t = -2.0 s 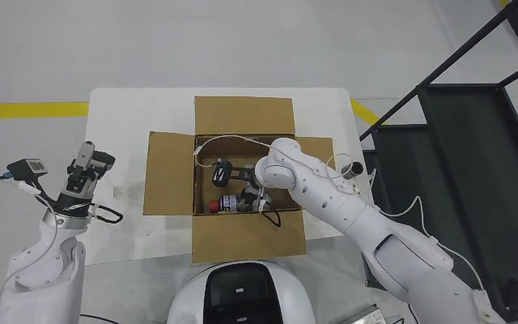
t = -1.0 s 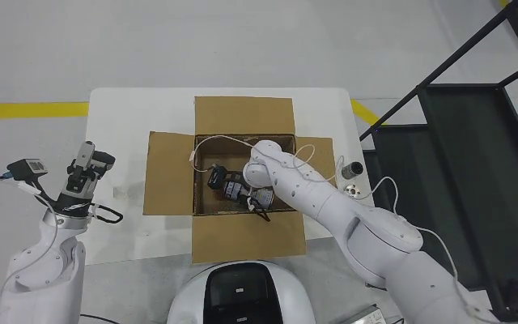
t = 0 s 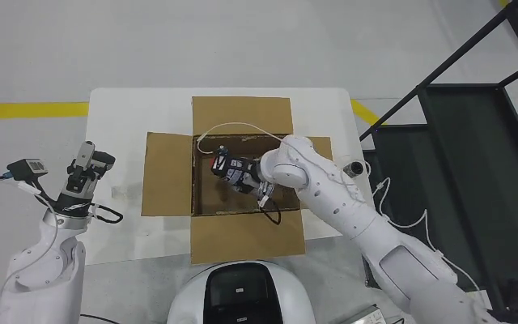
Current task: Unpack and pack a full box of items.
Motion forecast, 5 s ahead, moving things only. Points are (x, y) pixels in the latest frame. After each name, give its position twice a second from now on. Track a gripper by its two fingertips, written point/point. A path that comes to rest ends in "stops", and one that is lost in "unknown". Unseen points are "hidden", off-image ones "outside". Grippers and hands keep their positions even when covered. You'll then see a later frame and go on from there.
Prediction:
blue spray can with red cap: (242, 177) (275, 176) (307, 175) (328, 175) (343, 179) (377, 193) (378, 200) (378, 207) (377, 212) (370, 210) (363, 208)
robot's right gripper: (233, 192)/(240, 169) (244, 183)/(252, 155) (293, 186)/(308, 157) (303, 191)/(318, 163) (324, 188)/(340, 161) (354, 200)/(372, 180) (351, 209)/(369, 190) (354, 207)/(372, 190) (358, 209)/(377, 199) (349, 216)/(369, 205) (345, 206)/(365, 196)

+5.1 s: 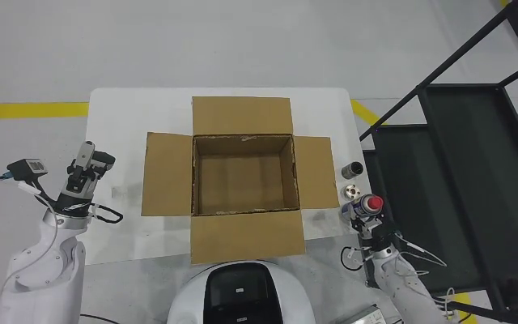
blue spray can with red cap: (362, 207) (362, 207) (362, 208) (362, 208) (363, 209) (366, 210) (369, 211) (355, 201) (329, 185) (316, 177) (299, 174)
robot's right gripper: (345, 204)/(365, 195) (346, 203)/(366, 195) (343, 215)/(378, 200) (351, 229)/(387, 213) (347, 216)/(379, 201) (345, 207)/(368, 196) (350, 211)/(365, 202) (346, 198)/(364, 181) (300, 186)/(317, 166) (298, 184)/(315, 165) (286, 183)/(301, 161)

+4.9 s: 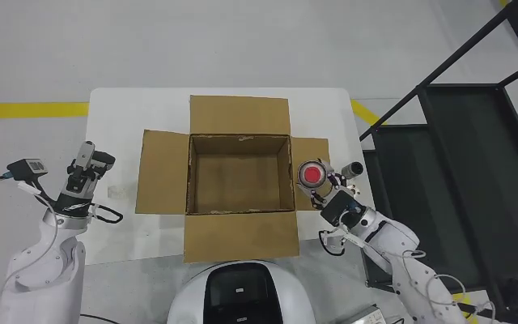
blue spray can with red cap: (312, 176) (248, 167) (245, 164) (246, 177) (248, 191) (251, 202) stops
robot's right gripper: (294, 184)/(311, 163) (246, 180)/(251, 156) (248, 177)/(249, 156) (249, 192)/(251, 155) (232, 195)/(246, 144) (291, 193)/(318, 148) (310, 199)/(337, 158) (326, 195)/(354, 159) (346, 200)/(375, 180) (339, 200)/(367, 185) (338, 197)/(365, 185)

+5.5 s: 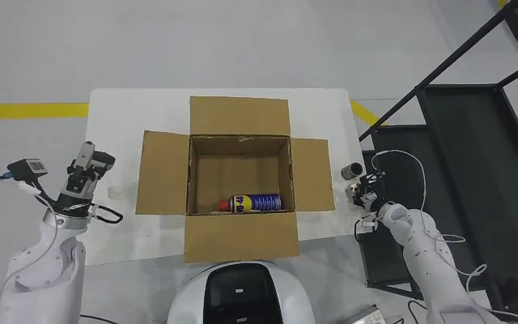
silver metal flange: (353, 191) (359, 186) (364, 178) (331, 163) (321, 165) (305, 167) (280, 170) (260, 176) (266, 189) stops
robot's right gripper: (344, 192)/(353, 188) (350, 186)/(361, 181) (353, 180)/(364, 172) (311, 171)/(321, 158) (308, 173)/(317, 160) (274, 171)/(280, 155) (245, 183)/(248, 169) (251, 183)/(255, 166) (247, 193)/(258, 148) (307, 187)/(331, 144) (329, 190)/(356, 151)

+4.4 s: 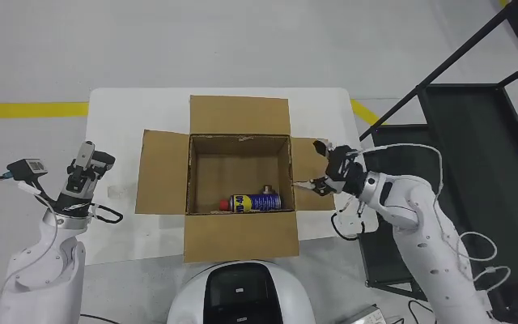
dark metal cylinder: hidden (352, 170) (352, 170) (352, 170) (352, 170) (352, 170) (355, 165) (347, 153) (304, 150) (283, 157) (275, 157)
robot's right gripper: (291, 189)/(313, 142) (329, 190)/(356, 151) (335, 180)/(366, 149) (343, 180)/(371, 164) (343, 175)/(372, 163) (340, 169)/(369, 159) (343, 166)/(354, 162) (346, 148)/(358, 140) (289, 160)/(299, 142) (269, 171)/(276, 152) (262, 171)/(268, 152)

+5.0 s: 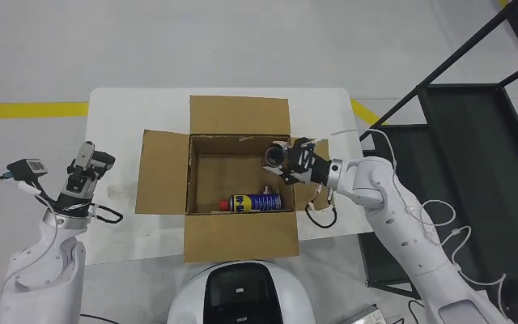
dark metal cylinder: (275, 157) (227, 164) (235, 169) stops
robot's left gripper: (106, 149)/(88, 145) (106, 149)/(88, 145) (106, 149)/(88, 145) (106, 149)/(89, 145) (101, 157)/(99, 148) (137, 171)/(139, 165) (151, 164)/(152, 159) (166, 160)/(167, 159) (198, 164)/(206, 163) (199, 163)/(210, 165) (200, 165)/(211, 168)
robot's right gripper: (262, 171)/(268, 152) (222, 179)/(223, 161) (222, 181)/(223, 165) (226, 187)/(228, 155) (221, 191)/(221, 145) (244, 199)/(253, 145) (244, 199)/(253, 145) (290, 196)/(294, 155) (334, 182)/(337, 166) (324, 182)/(321, 171) (331, 176)/(334, 168)

